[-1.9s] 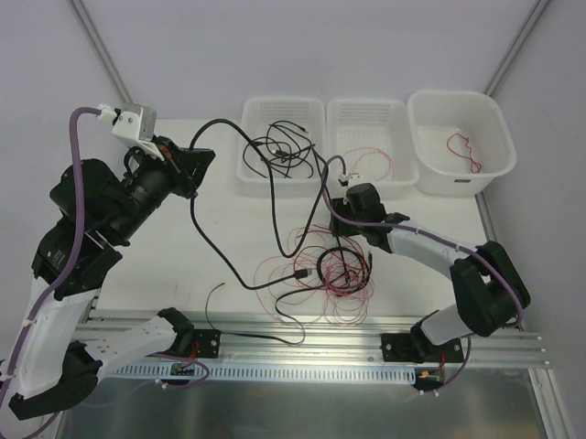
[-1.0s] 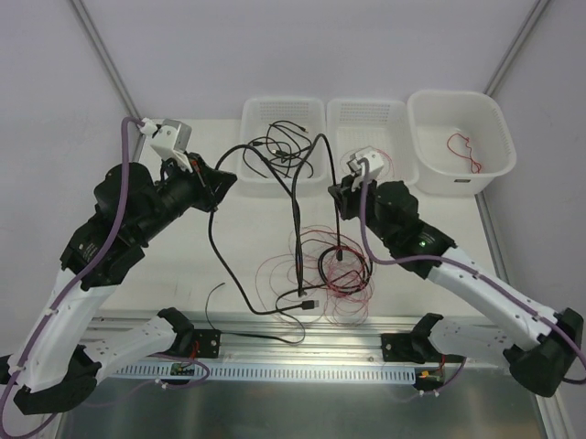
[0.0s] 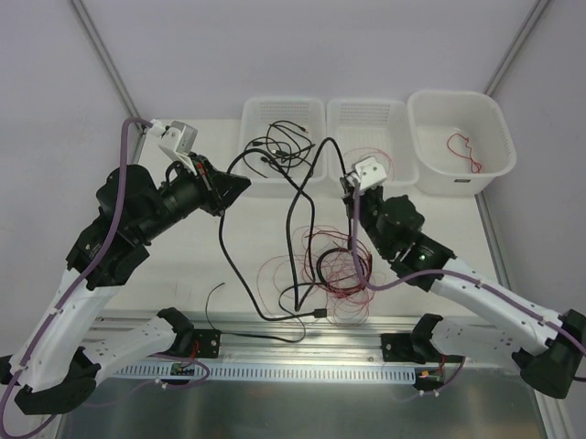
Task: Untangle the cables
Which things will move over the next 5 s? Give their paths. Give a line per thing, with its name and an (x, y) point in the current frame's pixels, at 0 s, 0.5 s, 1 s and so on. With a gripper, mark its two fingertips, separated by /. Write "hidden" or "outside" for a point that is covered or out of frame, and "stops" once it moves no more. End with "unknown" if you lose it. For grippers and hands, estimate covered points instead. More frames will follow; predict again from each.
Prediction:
thick black cable: (284, 226) (277, 223) (281, 216) (319, 236) (310, 243) (299, 222) (293, 176) (280, 129) (278, 130) (277, 130) (281, 135)
thick red wire: (337, 261) (340, 262) (342, 251) (342, 249) (342, 251) (346, 255) stops
robot's left gripper: (249, 178)/(250, 178) (246, 180)/(247, 181) (247, 184)/(248, 184) (262, 192)/(263, 193) (286, 203)/(287, 203) (272, 190)/(273, 190) (270, 126)/(271, 126) (255, 73)/(257, 73) (247, 90)/(248, 89) (234, 92)/(236, 92) (231, 100)/(232, 100)
robot's right gripper: (342, 178)/(343, 177) (332, 175)/(332, 175) (340, 139)/(341, 139) (368, 130)/(369, 130) (334, 159)/(334, 158) (324, 155)/(325, 154) (305, 158)/(305, 158) (286, 125)/(289, 124) (283, 129)/(305, 125) (310, 127)/(340, 117) (308, 122)/(338, 111)

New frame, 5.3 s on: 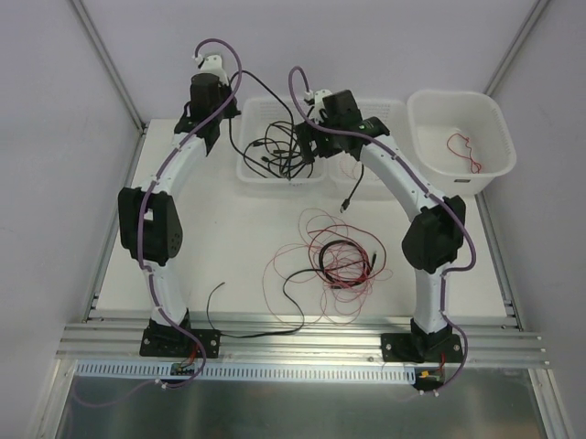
thick black cable: (283, 138) (289, 138) (296, 139) (300, 139) (301, 137) (293, 134) stops
robot's left gripper: (235, 100)/(236, 100) (245, 119)/(270, 116) (242, 108)/(270, 105) (283, 137)/(306, 134) (297, 144)/(298, 144) (253, 129)/(254, 129) (251, 152)/(253, 150) (237, 161)/(263, 150) (219, 163)/(249, 158) (195, 198)/(228, 196) (194, 200)/(227, 199)
robot's right gripper: (305, 157)/(331, 145) (307, 167)/(334, 156) (319, 177)/(347, 165) (365, 207)/(399, 197) (382, 227)/(418, 221) (383, 230)/(418, 224) (378, 229)/(413, 222) (363, 166)/(389, 167) (359, 165)/(371, 169) (362, 156)/(370, 159) (364, 160)/(364, 160)

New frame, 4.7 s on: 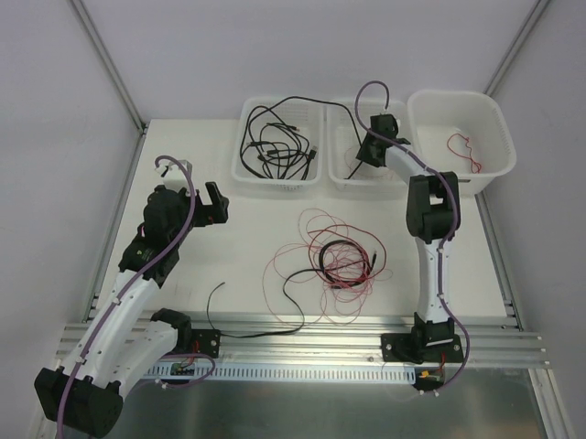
thick black cable: (293, 137) (294, 137) (281, 126) (271, 125) (272, 136) (275, 139) stops
thin flat black cable: (278, 304) (278, 304) (278, 304) (278, 304) (278, 304) (278, 304) (278, 304) (278, 304) (278, 304) (275, 266) (273, 204)
thick red wire: (347, 255) (347, 255) (347, 255) (347, 255) (347, 255) (347, 255) (347, 255) (347, 255) (347, 255) (343, 255) (332, 253)
coiled black cable: (346, 264) (346, 264) (346, 264) (346, 264) (346, 264) (346, 264) (346, 264) (346, 264) (346, 264) (344, 264) (325, 258)
tangle of thin red wire: (331, 266) (331, 266) (331, 266) (331, 266) (331, 266) (331, 266) (331, 266) (331, 266) (331, 266) (322, 265) (307, 262)
robot's left gripper: (194, 200)/(227, 199) (194, 200)/(227, 199) (190, 198)/(224, 197) (188, 200)/(222, 198) (187, 200)/(221, 197) (187, 200)/(221, 197) (204, 209)/(235, 208) (267, 266)/(295, 271) (286, 288)/(293, 289) (297, 250)/(298, 251) (268, 114)/(269, 114)
robot's right gripper: (361, 158)/(367, 161) (364, 160)/(364, 160) (358, 96)/(358, 96) (313, 122)/(313, 122) (313, 143)/(315, 144) (312, 122)/(335, 128) (307, 211)/(333, 202) (365, 252)/(397, 247) (379, 259)/(413, 256) (365, 264)/(397, 258) (352, 257)/(381, 245)

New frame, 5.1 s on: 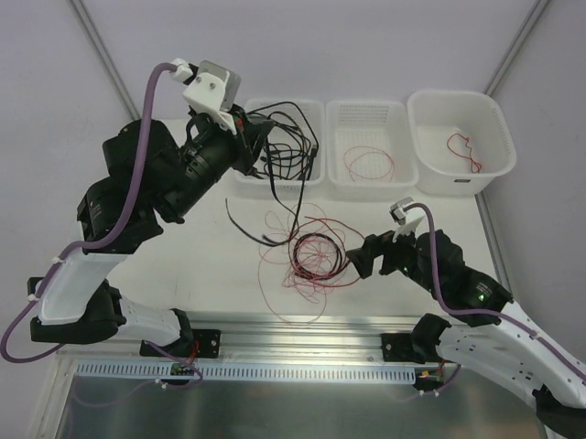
thin flat black cable: (273, 189) (283, 142) (277, 118) (261, 105) (270, 145) (270, 153) stops
thick red wire: (330, 252) (330, 252) (330, 252) (330, 252) (330, 252) (330, 252) (330, 252) (330, 252) (330, 252) (329, 253) (340, 239)
robot's left gripper: (272, 119)/(273, 119) (269, 94)/(270, 94) outside (250, 29)/(251, 29) (268, 110)/(269, 110) (249, 140)/(273, 139) (246, 204)/(274, 207) (237, 232)/(265, 238) stops
robot's right gripper: (347, 252)/(376, 238) (347, 253)/(375, 238) (356, 261)/(385, 248) (350, 264)/(379, 250) (348, 265)/(377, 251) (351, 267)/(380, 254) (362, 256)/(392, 252) (357, 245)/(374, 243) (352, 238)/(363, 235) (359, 237)/(360, 237) (364, 231)/(364, 231)

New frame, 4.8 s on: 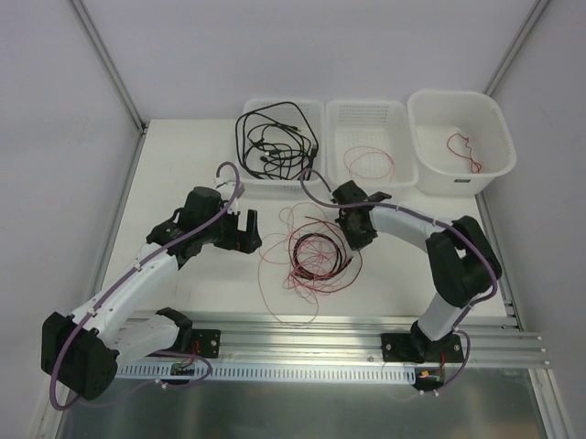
thick red wire: (326, 254) (370, 207) (355, 207) (348, 211) (340, 208) (325, 201) (310, 195) (306, 191) (301, 194) (284, 208) (285, 199)
coiled black cable: (320, 257) (329, 252) stops
tangle of thin red wire: (303, 262) (325, 250) (334, 253) stops
robot's left gripper: (233, 234)/(261, 242) (238, 237)/(265, 243) (271, 228)/(294, 240) (305, 233)/(321, 251) (329, 242)/(330, 244) (314, 160)/(314, 161) (307, 154)/(308, 155) (311, 171)/(312, 171) (313, 185)/(313, 185) (299, 185)/(300, 185) (298, 189)/(299, 189)
robot's right gripper: (358, 247)/(358, 247) (401, 162)/(401, 162) (389, 158)/(389, 158) (375, 164)/(375, 164) (378, 171)/(378, 171) (368, 204)/(368, 204) (334, 213)/(334, 213) (325, 213)/(326, 212) (309, 212)/(311, 210) (299, 226)/(303, 220) (297, 241)/(316, 220)

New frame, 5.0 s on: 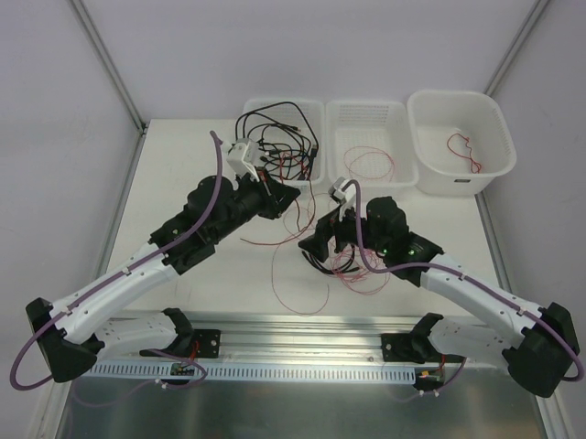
thick red wire: (285, 198) (287, 199) (293, 202) (334, 195) (434, 158) (475, 151) (475, 157) stops
robot's left gripper: (299, 189)/(300, 189) (302, 189)/(302, 190) (302, 190)/(303, 191) (265, 181)/(295, 199) (222, 198)/(254, 207) (219, 206)/(251, 216) (220, 208)/(252, 218) (216, 205)/(249, 215) (216, 209)/(248, 219) stops
robot's right gripper: (298, 243)/(317, 222) (288, 236)/(308, 212) (294, 211)/(294, 211) (372, 155)/(372, 155) (490, 71)/(490, 71) (465, 113)/(466, 114) (454, 132)/(475, 140) (472, 187)/(497, 208) (490, 193)/(505, 212) (491, 185)/(499, 196) (491, 183)/(498, 194)

